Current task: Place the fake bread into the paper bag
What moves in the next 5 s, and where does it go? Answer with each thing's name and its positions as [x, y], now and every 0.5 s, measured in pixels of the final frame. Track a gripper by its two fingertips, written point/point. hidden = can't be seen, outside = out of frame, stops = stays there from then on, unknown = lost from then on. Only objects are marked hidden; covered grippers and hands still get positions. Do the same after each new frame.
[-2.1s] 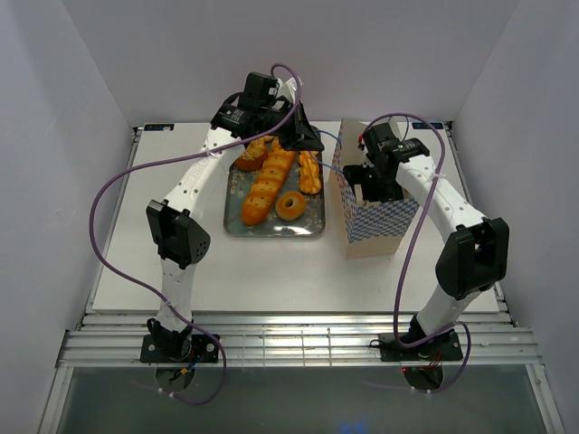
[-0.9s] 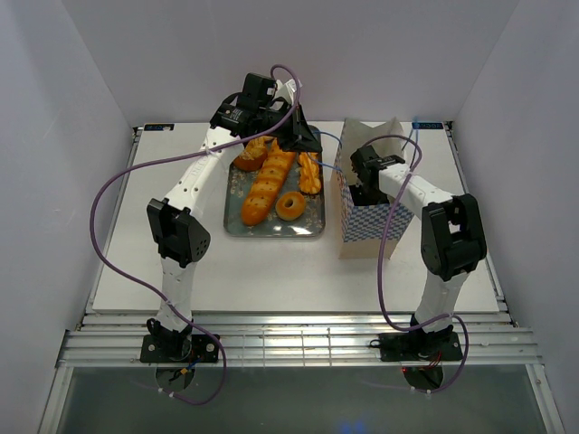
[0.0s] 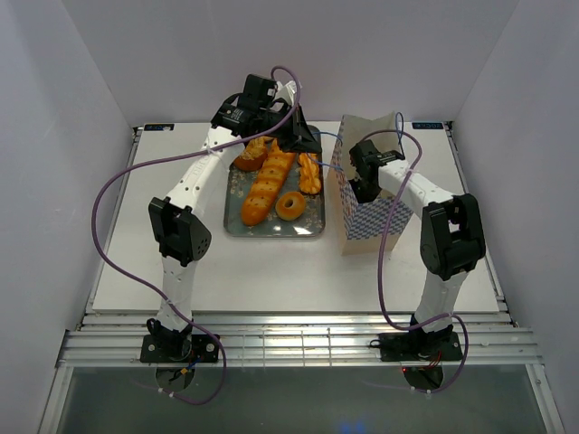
fake croissant: hidden [365, 179] [369, 169] [372, 166] [371, 154] [367, 141] [352, 138] [345, 140] [340, 137] [329, 138] [306, 160]
metal tongs: hidden [359, 170] [363, 155] [367, 149] [372, 137] [372, 124] [364, 119] [358, 122] [354, 117] [344, 117] [311, 146]
robot's left gripper: [321, 150]/[321, 150] [319, 150]/[319, 150] [318, 150]/[318, 150] [318, 150]/[318, 150] [319, 150]/[319, 150] [321, 144]/[321, 144] [322, 143]/[322, 143] [320, 141]/[320, 140] [303, 144]/[322, 133] [287, 126]/[309, 118] [213, 144]/[240, 132]
robot's right gripper: [360, 220]/[362, 219] [367, 187]/[370, 187] [374, 172]/[377, 172] [376, 171]/[379, 171] [389, 148]/[392, 149] [367, 146]/[370, 148] [357, 145]/[359, 146] [349, 151]/[351, 152] [348, 151]/[349, 152] [335, 146]/[337, 147] [299, 168]/[301, 168]

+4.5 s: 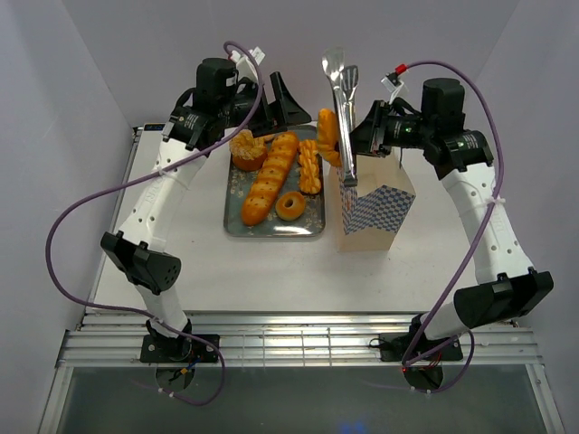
checkered paper bag: [371, 186] [370, 186] [368, 185] [360, 185] [352, 184] [359, 185] [364, 185] stops
fake croissant: [329, 137] [306, 160] [283, 181] [277, 196] [271, 206] stops
metal tongs: [345, 117] [311, 146] [282, 173] [276, 191] [269, 213] stops
robot's left gripper: [286, 127]/[309, 118] [213, 144]/[240, 132] [193, 181]/[219, 166] [214, 214]/[236, 202] [218, 215]/[239, 203] [226, 246]/[245, 235] [250, 265]/[274, 256] [258, 240]/[281, 234] [268, 227]/[289, 223] [267, 231]/[286, 227] [258, 233]/[281, 228]
robot's right gripper: [335, 146]/[336, 147] [299, 168]/[301, 168] [287, 189]/[290, 189] [283, 202]/[289, 202] [273, 217]/[299, 214] [272, 215]/[301, 209] [295, 201]/[328, 192] [328, 200]/[362, 193] [352, 197]/[386, 191] [353, 200]/[388, 194] [354, 205]/[389, 198]

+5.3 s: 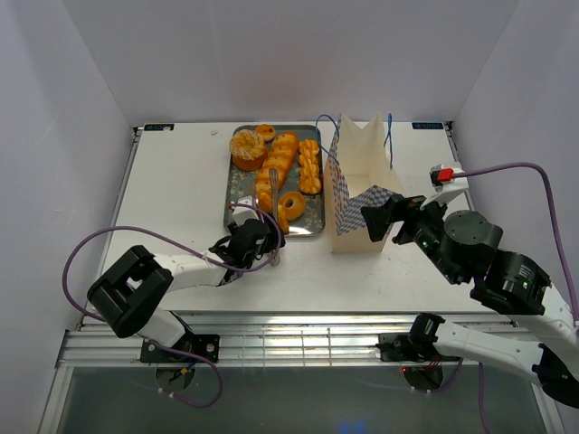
metal tongs: [268, 217] [268, 216] [267, 214] [257, 207] [267, 210] [269, 209] [266, 210] [262, 211] [261, 211] [263, 213] [265, 214]
robot's left gripper: [258, 237]/[282, 231] [264, 235]/[282, 231] [268, 232]/[279, 229] [255, 226]/[265, 223] [260, 226]/[271, 225] [257, 221]/[278, 220] [255, 230]/[273, 230] [253, 231]/[266, 231] [251, 215]/[269, 214] [251, 208]/[268, 208] [257, 225]/[271, 227]

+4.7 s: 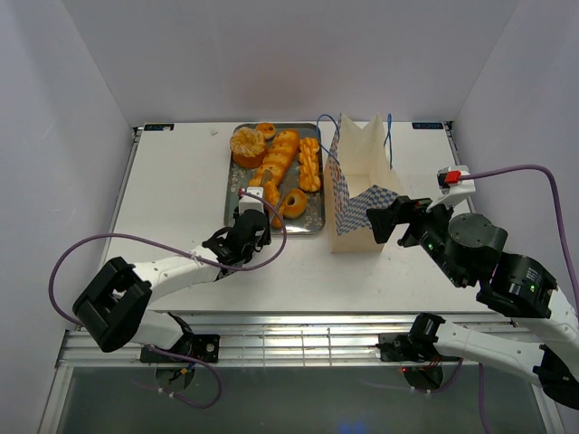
metal tongs: [265, 214] [265, 213] [263, 198] [255, 179] [208, 195] [204, 222] [203, 233] [203, 233] [204, 232] [207, 227] [211, 202]
robot's left gripper: [253, 224]/[266, 225] [260, 228]/[273, 229] [270, 224]/[270, 224] [270, 188]/[270, 188] [203, 215]/[203, 215] [205, 243]/[206, 243] [193, 234]/[213, 229] [185, 255]/[210, 243] [188, 254]/[211, 242] [194, 245]/[208, 238] [199, 207]/[214, 200]
robot's right gripper: [368, 209]/[403, 205] [367, 210]/[402, 205] [367, 211]/[402, 206] [365, 211]/[400, 206] [363, 213]/[398, 207] [359, 216]/[393, 209] [358, 221]/[391, 212] [357, 222]/[389, 212] [361, 223]/[394, 212] [367, 224]/[400, 212] [365, 217]/[399, 207]

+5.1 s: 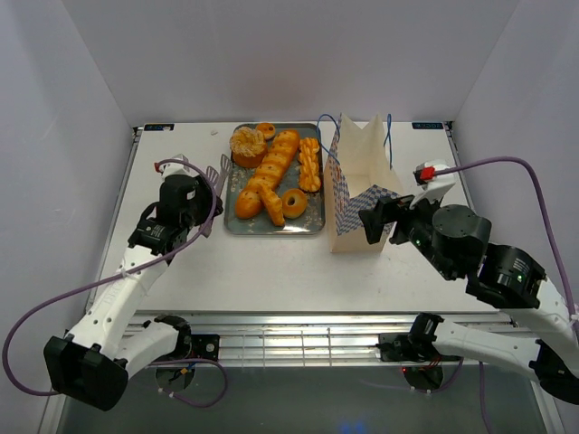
fake croissant: [271, 203] [271, 203] [271, 203] [271, 203] [271, 203] [272, 202] [272, 195] [271, 174] [285, 137] [341, 118] [357, 141]
metal tongs: [213, 195] [225, 198] [234, 204] [241, 215] [251, 227] [256, 227] [256, 219] [248, 205] [251, 180] [285, 162] [306, 172]
robot's left gripper: [204, 206]/[219, 200] [215, 206]/[230, 201] [222, 213]/[236, 209] [226, 217]/[240, 213] [242, 238]/[256, 235] [245, 234]/[260, 231] [248, 228]/[260, 226] [242, 208]/[251, 206] [241, 187]/[248, 185] [279, 173]/[283, 173] [299, 182]/[304, 181]
robot's right gripper: [360, 210]/[396, 201] [382, 173]/[423, 173] [390, 171]/[425, 173] [384, 166]/[413, 168] [379, 161]/[407, 162] [379, 162]/[406, 162] [379, 161]/[402, 162] [381, 162]/[400, 162] [384, 161]/[401, 162] stops

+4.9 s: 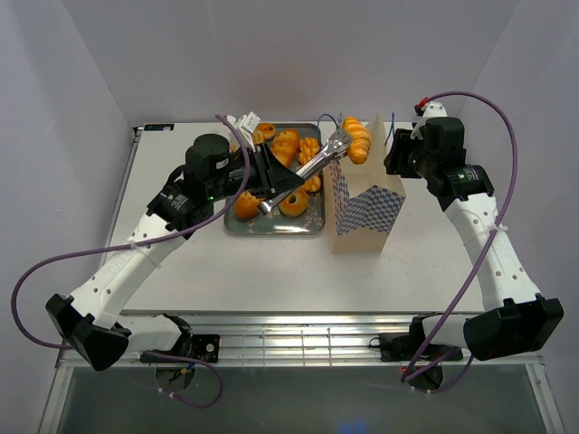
fake croissant: [356, 140] [358, 147] [356, 187] hidden hidden hidden hidden hidden hidden hidden hidden
metal tongs: [305, 172] [310, 175] [298, 170] [265, 172] [262, 227] [267, 229] [260, 237] [263, 234] [261, 229] [260, 223] [259, 217]
fake bagel: [293, 202] [293, 202] [293, 202] [293, 202] [293, 202] [293, 202] [293, 202] [293, 202] [292, 198] [290, 193] [289, 189]
robot's left gripper: [298, 181]/[303, 180] [302, 185]/[308, 183] [302, 181]/[310, 180] [253, 177]/[261, 177] [254, 235]/[264, 233] [257, 236]/[269, 232] [252, 246]/[261, 239] [255, 243]/[262, 235] [254, 245]/[262, 237] [258, 238]/[264, 231] [253, 221]/[258, 217]

